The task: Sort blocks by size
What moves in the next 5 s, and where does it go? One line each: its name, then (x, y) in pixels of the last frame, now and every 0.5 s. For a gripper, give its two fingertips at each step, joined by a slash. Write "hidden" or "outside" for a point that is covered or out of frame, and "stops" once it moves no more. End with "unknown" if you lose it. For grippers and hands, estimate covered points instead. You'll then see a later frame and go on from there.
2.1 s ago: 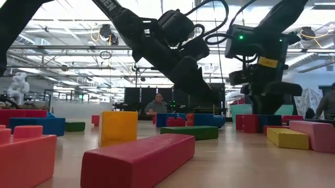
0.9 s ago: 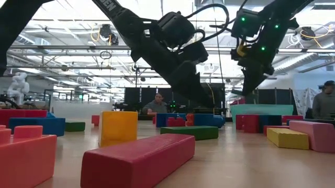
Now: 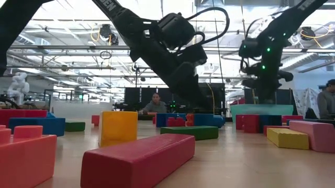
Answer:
flat yellow block: hidden hidden hidden hidden hidden hidden hidden hidden (261, 115) (253, 112) (244, 109)
rounded light blue brick: (217, 121) (217, 121) (217, 121) (217, 121) (217, 121) (217, 121) (217, 121) (214, 121) (202, 121) (198, 121) (194, 121)
robot's left gripper: (208, 111)/(210, 111) (207, 111)/(209, 112) (206, 109)/(207, 109) (211, 105)/(210, 105) (213, 105)/(211, 105) (212, 105)/(210, 106) (212, 106)/(210, 106) (211, 107)/(209, 107) stops
robot's right gripper: (261, 102)/(265, 101) (261, 107)/(268, 105) (264, 102)/(271, 100) (260, 89)/(263, 90) (276, 92)/(272, 93) (305, 110)/(297, 108) (318, 135)/(306, 130) (312, 134)/(309, 133) (263, 119)/(262, 119) (244, 112)/(246, 113) (242, 113)/(245, 113)

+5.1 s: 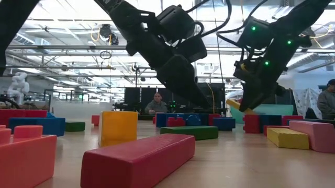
flat yellow block: (242, 108) (251, 100) (264, 96) hidden hidden hidden hidden hidden hidden hidden hidden
small red studded brick: (176, 123) (176, 123) (176, 123) (176, 123) (176, 123) (176, 123) (176, 123) (165, 124) (154, 124) stops
long blue block: (171, 120) (171, 120) (171, 120) (171, 120) (171, 120) (171, 120) (171, 120) (165, 120) (160, 120) stops
rounded light blue brick: (193, 121) (193, 121) (193, 121) (193, 121) (193, 121) (193, 121) (193, 121) (184, 121) (175, 121) stops
robot's left gripper: (208, 108)/(208, 108) (207, 105)/(206, 107) (203, 102)/(203, 104) (207, 87)/(207, 85) (206, 90)/(206, 87) (203, 100)/(201, 97) (194, 111)/(194, 109) (158, 101)/(162, 101) (81, 81)/(73, 77) (6, 80)/outside outside
robot's right gripper: (242, 111)/(245, 112) (255, 96)/(259, 97) (265, 100)/(269, 100) (267, 100)/(272, 100) (265, 103)/(276, 102) (250, 87)/(260, 88) (234, 71)/(241, 75) (235, 72)/(239, 75) (229, 66)/(234, 70) (215, 69)/(222, 73) (210, 74)/(216, 78)

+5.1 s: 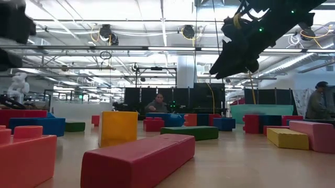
long orange-brown block: hidden hidden hidden (63, 90) (109, 85) (147, 82) (149, 83) (154, 83) (159, 84) (184, 86) (215, 89)
large red brick: (23, 121) (23, 121) (35, 121) (51, 122) stops
robot's left gripper: outside outside outside (78, 94)/(70, 91) (133, 87)/(129, 82) (156, 86)/(152, 79) (158, 85)/(154, 78) (158, 85)/(154, 78) (159, 90)/(155, 82) (150, 77)/(147, 70) (139, 82)/(136, 78)
robot's right gripper: (210, 74)/(216, 78) (213, 77)/(218, 81) (216, 78)/(219, 80) (213, 64)/(211, 66) (191, 65)/(186, 60) (170, 79)/(162, 68) (160, 86)/(153, 75) (157, 82)/(155, 79) (162, 82)/(161, 80) (187, 76)/(187, 75) (227, 73)/(228, 72)

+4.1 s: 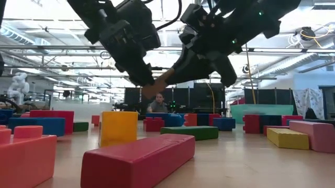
long orange-brown block: (160, 84) (190, 87) (221, 89) (251, 92) hidden hidden hidden hidden hidden hidden hidden
robot's left gripper: (156, 91)/(152, 84) (148, 75)/(145, 69) (143, 79)/(141, 74) (149, 74)/(148, 70) (149, 76)/(150, 73) (161, 96)/(163, 93) (173, 99)/(175, 95) (168, 102)/(171, 97) (104, 132)/(97, 136) (66, 120)/(52, 123) (54, 120)/(36, 122)
robot's right gripper: (167, 83)/(166, 81) (192, 72)/(192, 71) (235, 78)/(236, 77) (254, 89)/(256, 89) (262, 97)/(263, 97) (261, 99)/(268, 98) (244, 83)/(252, 84) (237, 73)/(242, 77) (236, 71)/(241, 76) (232, 78)/(238, 82) (228, 86)/(233, 88)

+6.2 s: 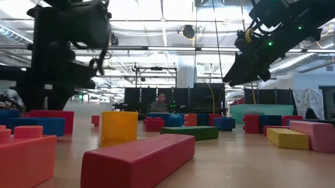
dark green block: hidden hidden hidden (190, 40) (190, 40) (198, 54) (221, 75) (251, 93) (261, 99) hidden hidden
robot's left gripper: (54, 126)/(42, 128) (118, 106)/(114, 108) (187, 52)/(188, 49) (199, 29)/(201, 23) (200, 27)/(201, 22) (189, 39)/(193, 27) (173, 59)/(176, 51) (175, 92)/(179, 87) (181, 104)/(185, 98) (179, 104)/(183, 96) (184, 96)/(195, 85)
robot's right gripper: (223, 82)/(229, 85) (215, 65)/(219, 71) (192, 59)/(195, 65) (186, 42)/(188, 50) (184, 38)/(185, 42) (188, 56)/(190, 58) (224, 83)/(227, 84) (248, 97)/(251, 97) (257, 102)/(262, 102) (250, 96)/(259, 96) (240, 79)/(244, 81)

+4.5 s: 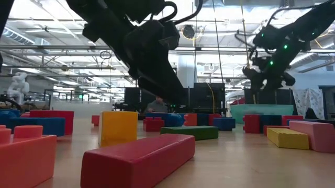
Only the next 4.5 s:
long green block: (189, 133) (189, 133) (187, 132) (185, 131) (186, 128) (193, 112) (203, 93) (213, 73) (214, 68) (222, 77)
robot's left gripper: (179, 104)/(183, 96) (184, 96)/(195, 85) (190, 114)/(207, 109) (178, 140)/(192, 147) (189, 139)/(193, 141) (208, 95)/(211, 90) (214, 86)/(217, 79) (221, 74)/(224, 65) (221, 74)/(224, 63) (200, 96)/(207, 73)
robot's right gripper: (250, 96)/(259, 96) (240, 79)/(244, 81) (237, 69)/(241, 72) (237, 68)/(239, 70) (237, 80)/(235, 81) (231, 70)/(226, 68) (231, 76)/(218, 68) (225, 73)/(218, 68) (223, 70)/(220, 68) (223, 79)/(222, 78)

